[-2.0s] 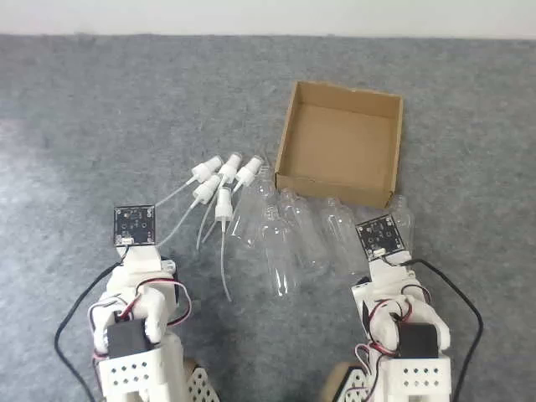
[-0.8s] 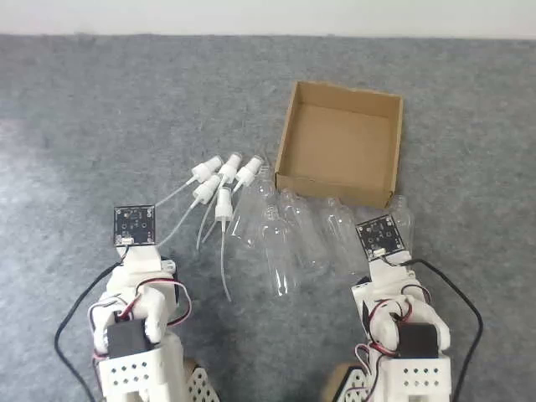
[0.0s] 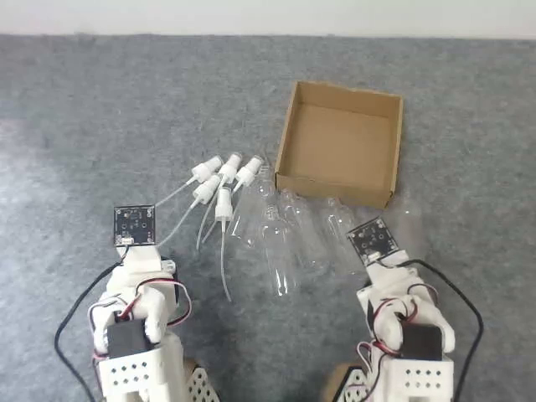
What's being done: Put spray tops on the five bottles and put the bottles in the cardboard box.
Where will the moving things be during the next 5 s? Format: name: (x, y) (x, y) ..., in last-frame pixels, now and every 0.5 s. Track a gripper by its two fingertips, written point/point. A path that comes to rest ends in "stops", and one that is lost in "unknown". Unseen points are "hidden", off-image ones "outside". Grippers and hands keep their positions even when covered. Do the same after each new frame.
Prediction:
clear plastic bottle: (407, 229) (409, 226) hidden hidden (485, 246) hidden hidden hidden hidden hidden hidden
left gripper: (146, 270)/(154, 270) (146, 270)/(154, 270) (146, 270)/(154, 270) (146, 270)/(154, 270) (146, 270)/(154, 270) (146, 270)/(154, 270) (146, 270)/(154, 270) (138, 266)/(154, 269) (128, 261)/(154, 268) (118, 256)/(154, 267) (116, 200)/(157, 213)
right gripper: (378, 276)/(386, 273) (394, 271)/(424, 265) (389, 241)/(425, 233) (416, 240)/(452, 234) (458, 258)/(494, 253) (469, 258)/(506, 253) (477, 244)/(513, 242) (476, 244)/(513, 242) (473, 248)/(511, 246) (470, 252)/(509, 249) (470, 256)/(505, 248)

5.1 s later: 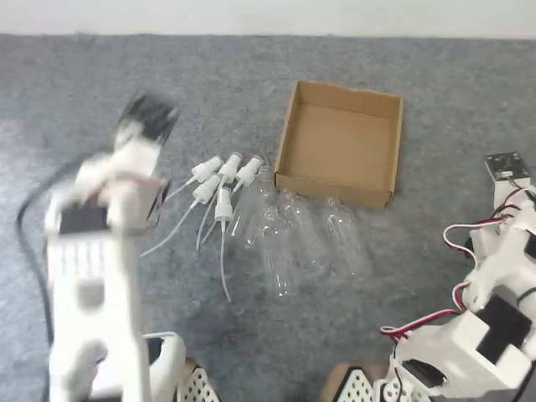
white spray top with tube: (195, 177) (195, 177) (195, 177) hidden hidden hidden hidden hidden (168, 114) (210, 142) (245, 180)
left gripper: (116, 186)/(157, 199) (163, 147)/(193, 161) (184, 157)/(206, 170) (169, 156)/(188, 166) (154, 155)/(170, 162) (138, 154)/(152, 157) (129, 127)/(147, 124) (120, 100)/(143, 91) (136, 91)/(161, 76) (184, 116)/(208, 107) (226, 160)/(248, 155)
right gripper: (471, 256)/(504, 247) (469, 260)/(501, 248) (469, 260)/(501, 248) (466, 253)/(498, 242) (463, 246)/(495, 236) (460, 240)/(492, 229) (378, 231)/(410, 214) (297, 222)/(329, 199) (240, 218)/(273, 190) (241, 220)/(273, 191) (244, 228)/(274, 195)

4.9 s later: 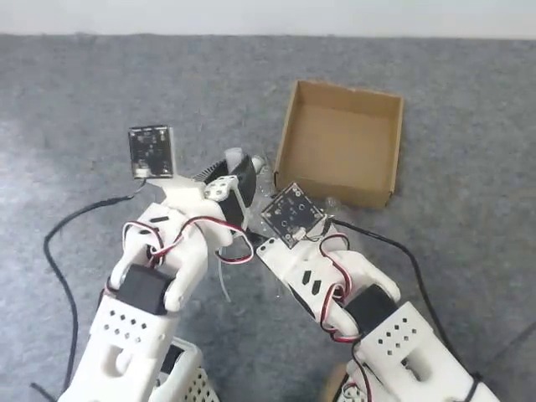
clear plastic bottle: (271, 219) (271, 218) (272, 217) (270, 214) (272, 212) (273, 211) (278, 203) (290, 184) (280, 110) (265, 122) (280, 113)
white spray top with tube: (245, 180) (245, 182) (245, 181) (245, 180) (245, 179) (244, 177) (251, 167) (272, 146) (265, 69) (246, 83) (266, 72)
left gripper: (226, 160)/(248, 155) (228, 162)/(250, 157) (228, 162)/(251, 157) (230, 161)/(254, 159) (229, 170)/(265, 175) (225, 172)/(272, 178) (204, 166)/(260, 172) (160, 157)/(219, 161) (203, 165)/(256, 177) (206, 167)/(258, 179) (208, 167)/(259, 181)
right gripper: (244, 228)/(275, 194) (245, 229)/(273, 196) (246, 229)/(271, 195) (245, 221)/(273, 188) (248, 223)/(274, 186) (248, 223)/(276, 183) (252, 207)/(283, 172) (263, 173)/(301, 152) (252, 99)/(294, 85) (234, 117)/(277, 103) (249, 101)/(294, 89)

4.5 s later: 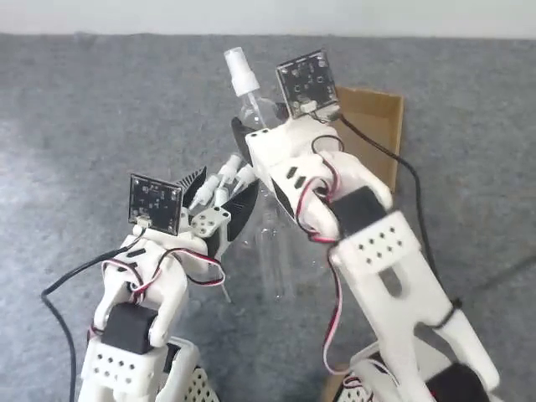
clear plastic bottle: (265, 122) (280, 113) (294, 104) (304, 99) (309, 100) (316, 100) (314, 109) (317, 110) (317, 110) stops
white spray top with tube: (246, 83) (266, 72) (286, 60) (301, 56) (309, 61) (317, 62) (316, 72) (320, 73) (318, 73) (317, 74) (321, 77)
left gripper: (206, 167)/(258, 179) (208, 167)/(259, 181) (209, 167)/(261, 182) (206, 165)/(247, 176) (195, 158)/(211, 161) (203, 162)/(219, 165) stops
right gripper: (234, 117)/(277, 103) (249, 101)/(294, 89) (263, 85)/(311, 75) (277, 76)/(323, 69) (290, 77)/(327, 75) (298, 75)/(334, 73) (298, 84)/(331, 82) (301, 86)/(333, 85) (300, 88)/(333, 85) stops

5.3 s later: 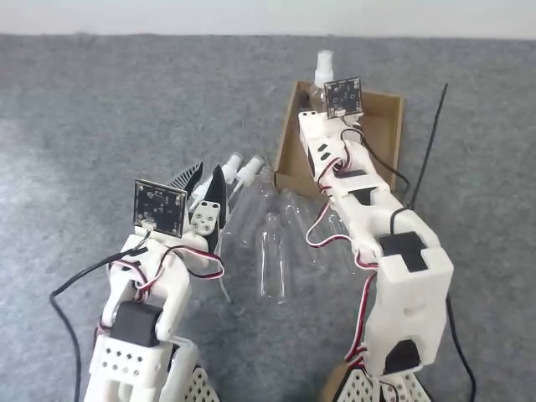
clear plastic bottle: (347, 239) (347, 239) (347, 239) (347, 239) (347, 239) (347, 239) hidden (347, 239) (347, 239) (341, 239) (360, 246)
left gripper: (203, 162)/(219, 164) (203, 162)/(219, 164) (203, 162)/(219, 164) (203, 162)/(219, 164) (203, 162)/(219, 164) (203, 162)/(219, 164) (194, 186)/(211, 189) (190, 205)/(206, 210) stops
right gripper: (301, 91)/(339, 86) (304, 93)/(343, 87) (306, 94)/(348, 87) (314, 58)/(363, 52) (323, 22)/(379, 16) (351, 83)/(416, 76) (325, 207)/(376, 193) (326, 244)/(366, 231) (331, 250)/(370, 240) (334, 262)/(371, 251) (363, 275)/(398, 263)

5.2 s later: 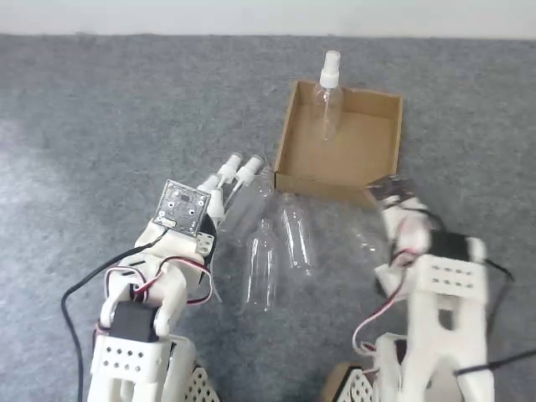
clear plastic bottle: (375, 250) (458, 257) (487, 262) (496, 261) (497, 260) (497, 260) (497, 260) hidden hidden hidden hidden
white spray top with tube: (192, 205) (192, 205) (192, 205) hidden hidden hidden (183, 203) (178, 207) (173, 217) hidden hidden
white spray top with tube: (215, 229) (215, 229) (213, 231) (206, 234) (203, 235) (200, 236) stops
left gripper: (191, 209)/(207, 214) (161, 194)/(179, 197) (178, 188)/(196, 192) (201, 196)/(217, 199) (199, 191)/(215, 195) (192, 183)/(208, 188) (185, 180)/(200, 186) (179, 184)/(193, 189) (172, 198)/(185, 202) (173, 214)/(187, 219) (173, 214)/(187, 219)
right gripper: (380, 281)/(415, 268) (455, 283)/(490, 278) (481, 284)/(517, 282) (489, 279)/(524, 279) (491, 278)/(526, 278) (491, 278)/(526, 278) (486, 276)/(521, 275) (473, 272)/(509, 268) (463, 260)/(499, 253) (457, 246)/(490, 236) (453, 248)/(485, 237)

